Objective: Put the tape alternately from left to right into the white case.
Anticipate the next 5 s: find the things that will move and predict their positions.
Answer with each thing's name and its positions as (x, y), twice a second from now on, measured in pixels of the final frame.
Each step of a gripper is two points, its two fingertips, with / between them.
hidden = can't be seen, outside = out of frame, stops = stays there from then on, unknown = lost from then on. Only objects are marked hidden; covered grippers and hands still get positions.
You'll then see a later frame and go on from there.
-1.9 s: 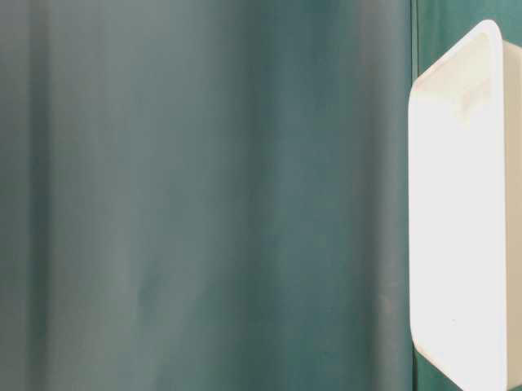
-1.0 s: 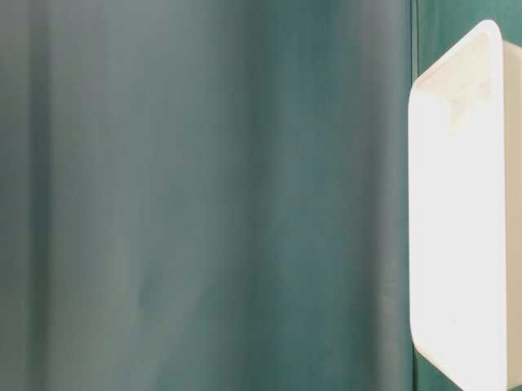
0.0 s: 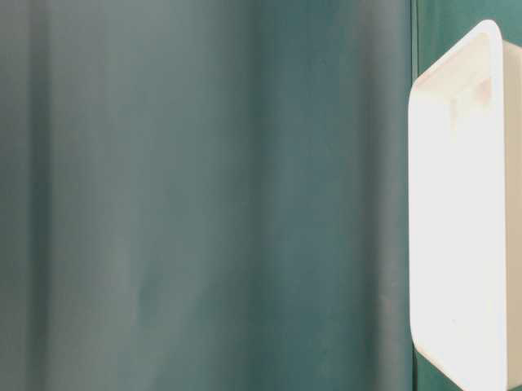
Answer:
right gripper: outside (263, 37)/(277, 3) (320, 76)/(341, 47) (360, 101)/(389, 77) (384, 116)/(418, 95) (387, 115)/(422, 92) (413, 97)/(458, 49) (444, 74)/(494, 14) (507, 73)/(517, 9) outside outside
left gripper: outside (281, 379)/(294, 389) (357, 350)/(373, 378) (383, 348)/(405, 376) (399, 349)/(424, 376) (399, 349)/(425, 376) (399, 349)/(425, 376) (399, 349)/(425, 376) (400, 349)/(426, 376) (404, 349)/(431, 376) (404, 349)/(431, 376)

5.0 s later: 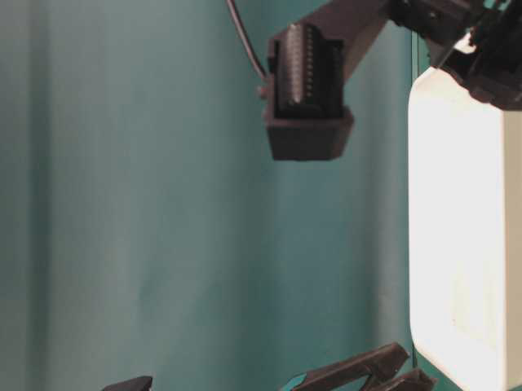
white tape roll: hidden hidden hidden hidden (506, 112) (455, 128) (432, 122) (427, 126) (426, 128) (458, 134) (458, 134)
right gripper: outside outside outside outside (473, 129)/(495, 124) (431, 139)/(443, 136) (416, 128)/(424, 127) (414, 129)/(421, 128) (413, 130)/(419, 129) (410, 133)/(426, 133) (400, 141)/(426, 138)
left gripper: (404, 349)/(431, 376) (404, 349)/(431, 376) (406, 351)/(432, 377) (411, 355)/(436, 381) (416, 359)/(439, 385) (419, 361)/(442, 388) stops

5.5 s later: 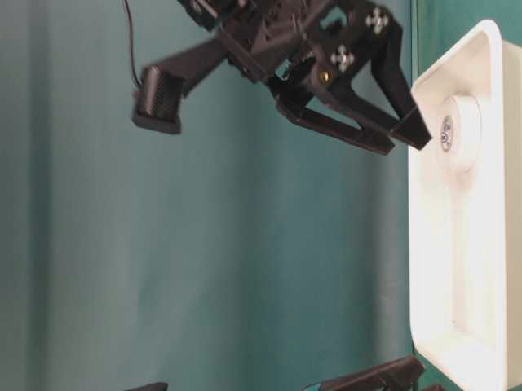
right gripper: (391, 150)/(427, 143) (405, 134)/(447, 117) (420, 118)/(468, 91) (426, 112)/(475, 81) (430, 110)/(481, 79) (432, 110)/(484, 78) (434, 109)/(486, 78) (438, 109)/(490, 76) stops
left gripper: (419, 362)/(442, 389) (438, 370)/(465, 389) (456, 378)/(489, 389) outside (520, 387)/(520, 389) outside outside outside outside outside outside

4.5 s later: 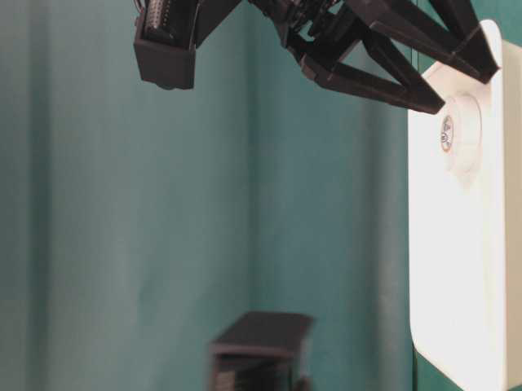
teal tape roll: hidden hidden (519, 330) (480, 325) (440, 319) (420, 313) (426, 305) (446, 296) (458, 293) stops
right gripper: (440, 108)/(492, 76) (440, 108)/(492, 76) (440, 108)/(492, 76) (446, 108)/(499, 75) (452, 107)/(506, 75) stops
left gripper: outside outside (507, 337)/(520, 344) (467, 326)/(479, 331) (427, 315)/(437, 318) (406, 306)/(414, 308) (414, 300)/(421, 301) (417, 295)/(429, 296) (409, 294)/(423, 293) (397, 311)/(422, 313) (404, 344)/(433, 356)

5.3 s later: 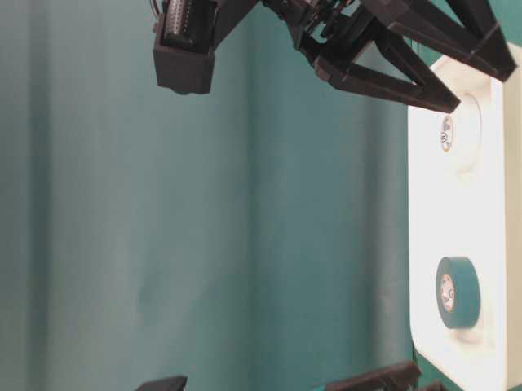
right gripper: (455, 108)/(510, 75) (455, 108)/(510, 75) (472, 157)/(520, 140) (491, 226)/(520, 228) (513, 284)/(520, 297) outside outside outside outside outside outside
left gripper: (416, 367)/(442, 385) (423, 388)/(450, 389) (437, 389)/(465, 389) outside outside outside outside outside outside outside outside

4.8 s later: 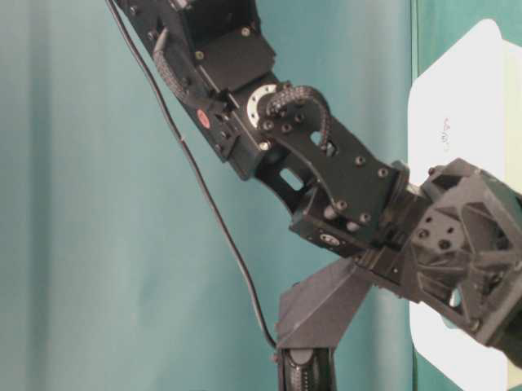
black tape roll: hidden hidden hidden hidden hidden (451, 218) (457, 221) (487, 217) stops
right gripper: outside outside outside (509, 294)/(511, 309) (478, 255)/(483, 269) (462, 233)/(469, 245) (468, 235)/(475, 247) (481, 223)/(491, 249) (451, 228)/(461, 252) (455, 204)/(480, 217) (461, 180)/(500, 182)

